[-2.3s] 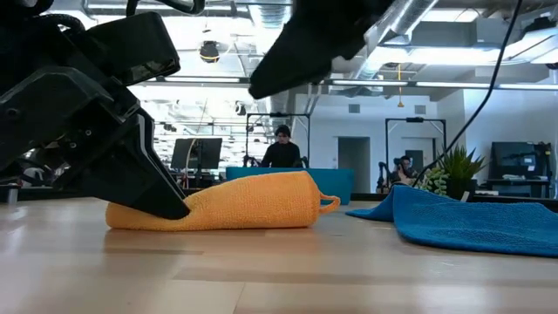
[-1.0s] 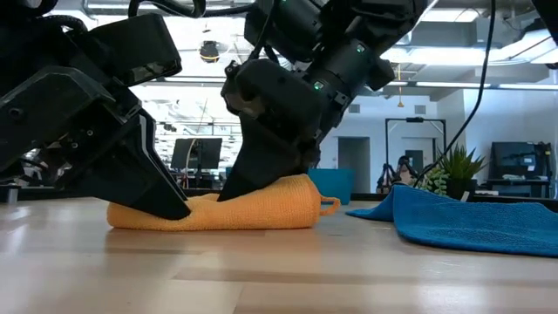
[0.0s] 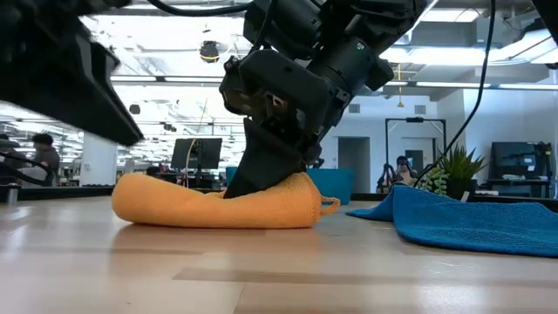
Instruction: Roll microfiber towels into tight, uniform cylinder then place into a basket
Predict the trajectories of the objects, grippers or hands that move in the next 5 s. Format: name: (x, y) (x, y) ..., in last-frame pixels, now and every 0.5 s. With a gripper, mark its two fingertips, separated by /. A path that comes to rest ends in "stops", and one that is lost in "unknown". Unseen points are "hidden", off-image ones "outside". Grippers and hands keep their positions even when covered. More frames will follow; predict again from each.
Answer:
orange microfiber towel: (220, 203) (283, 189) (298, 136) hidden hidden hidden hidden hidden hidden hidden hidden
left gripper: (133, 145)/(142, 138) (134, 53)/(140, 48) (153, 44)/(158, 38) (163, 60)/(168, 55) (172, 79)/(176, 75) (180, 96)/(184, 93) (180, 98)/(184, 95) (181, 98)/(184, 95) (184, 97)/(187, 95) (220, 94)/(224, 91) (256, 91)/(261, 87)
right gripper: (224, 200)/(229, 196) (281, 185)/(286, 182) (293, 132)/(297, 130) (295, 143)/(299, 142) (296, 165)/(299, 163) (296, 185)/(300, 183) (298, 184)/(304, 183) (303, 176)/(309, 174) (321, 158)/(325, 157) (343, 141)/(344, 139) (365, 124)/(362, 120)

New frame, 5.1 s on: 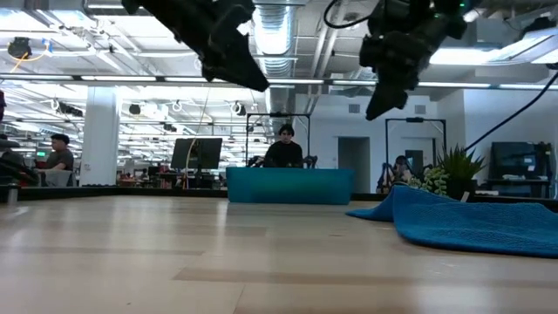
blue microfiber towel: (473, 223) (473, 223) (473, 223) (470, 224) (465, 224) (428, 225) (391, 227) (364, 228) stops
left gripper: (263, 91)/(269, 86) (304, 123)/(309, 117) (284, 146)/(289, 141) (244, 155)/(249, 151) (204, 160)/(208, 158) (191, 147)/(195, 143) (177, 134)/(182, 129) (175, 131)/(179, 126) (203, 158)/(208, 153) (217, 178)/(223, 174) (225, 196)/(231, 191)
right gripper: (370, 120)/(366, 117) (379, 139)/(373, 133) (391, 144)/(385, 137) (376, 178)/(370, 173) (355, 211)/(349, 208) (315, 176)/(309, 172) (274, 140)/(269, 136) (256, 119)/(251, 115) (298, 136)/(294, 133) (323, 157)/(320, 154) (342, 179)/(338, 177)

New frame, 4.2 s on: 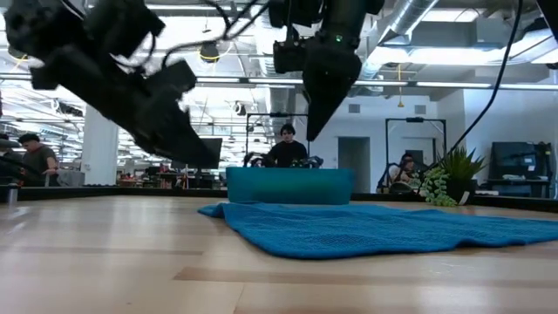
left gripper: (212, 167)/(217, 162) (220, 184)/(225, 180) (227, 201)/(234, 197) (230, 205)/(237, 201) (229, 200)/(235, 196) (225, 195)/(231, 190) (221, 189)/(230, 182) (223, 206)/(238, 201) (226, 208)/(238, 203) (233, 207)/(239, 204) (235, 207)/(239, 205)
right gripper: (311, 141)/(308, 139) (329, 164)/(326, 162) (348, 187)/(344, 184) (357, 185)/(353, 182) (360, 166)/(357, 163) (367, 166)/(364, 162) (368, 166)/(365, 162) (367, 167)/(364, 163) (363, 172)/(359, 169) (354, 200)/(349, 197) (350, 207)/(346, 204)

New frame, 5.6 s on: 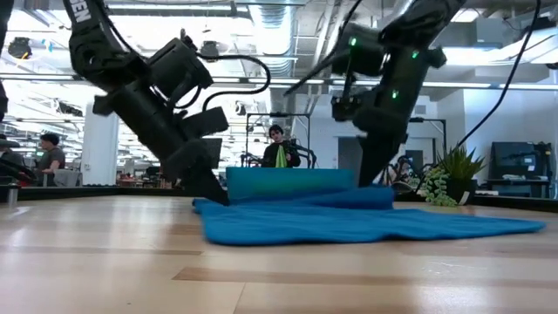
blue microfiber towel: (340, 218) (318, 198) (314, 187) (304, 168) (301, 135) (295, 130) (284, 146) (270, 153) (270, 176) (273, 195) (269, 202)
left gripper: (225, 206)/(229, 203) (248, 156)/(252, 154) (252, 147)/(256, 144) (244, 118)/(249, 116) (246, 66)/(250, 63) (229, 60)/(234, 57) (197, 81)/(202, 78) (147, 75)/(155, 71) (148, 115)/(156, 112) (174, 153)/(180, 149) (189, 160)/(195, 157)
right gripper: (364, 188)/(359, 186) (362, 152)/(357, 149) (371, 151)/(365, 148) (368, 120)/(363, 118) (367, 69)/(363, 66) (369, 61)/(364, 57) (380, 87)/(374, 83) (402, 82)/(395, 78) (397, 110)/(390, 106) (387, 159)/(380, 155) (386, 197)/(379, 192)

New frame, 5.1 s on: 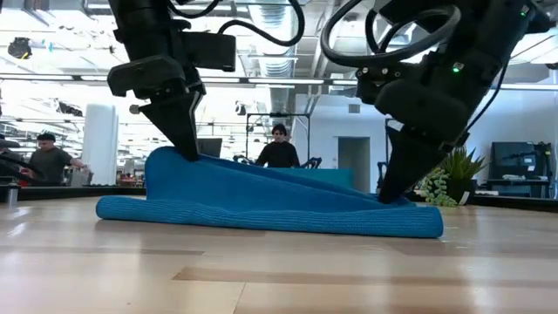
blue microfiber towel: (269, 203) (247, 214) (246, 215) (245, 215) (269, 216) (292, 217) (293, 216) (295, 214) (295, 214) (289, 216) (267, 218)
left gripper: (192, 161)/(198, 159) (193, 162)/(200, 160) (192, 184)/(200, 182) (191, 207)/(200, 205) (211, 206)/(218, 204) (232, 205)/(238, 202) (245, 206)/(251, 203) (265, 199)/(273, 196) (276, 189)/(283, 184) (234, 218)/(249, 210) (183, 197)/(203, 187)
right gripper: (385, 204)/(379, 200) (385, 206)/(378, 202) (371, 205)/(365, 201) (358, 203)/(351, 199) (369, 213)/(362, 210) (382, 213)/(376, 210) (406, 196)/(401, 193) (430, 165)/(425, 162) (415, 140)/(410, 137) (411, 137)/(406, 134) (397, 123)/(391, 119)

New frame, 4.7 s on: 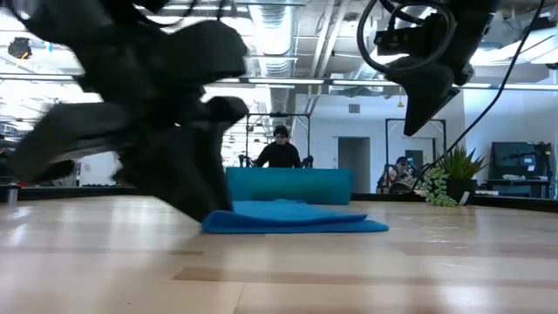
blue microfiber towel: (286, 217) (255, 218) (248, 218) (248, 218) (248, 218) (248, 218) (249, 218) (257, 217) (280, 186) (307, 147) (311, 184)
left gripper: (211, 227)/(231, 216) (164, 177)/(185, 168) (144, 206)/(176, 187) (143, 236)/(178, 208) (146, 236)/(178, 210) (146, 235)/(177, 210) (149, 235)/(174, 216) (154, 233)/(167, 222) (175, 142)/(185, 135) (199, 29)/(208, 24) (229, 120)/(236, 116)
right gripper: (409, 136)/(405, 133) (389, 114)/(383, 109) (368, 132)/(359, 126) (350, 191)/(335, 183) (343, 214)/(321, 197) (331, 235)/(308, 214) (321, 234)/(311, 221) (332, 233)/(327, 224) (359, 172)/(352, 163) (388, 94)/(378, 86) (369, 163)/(362, 157)

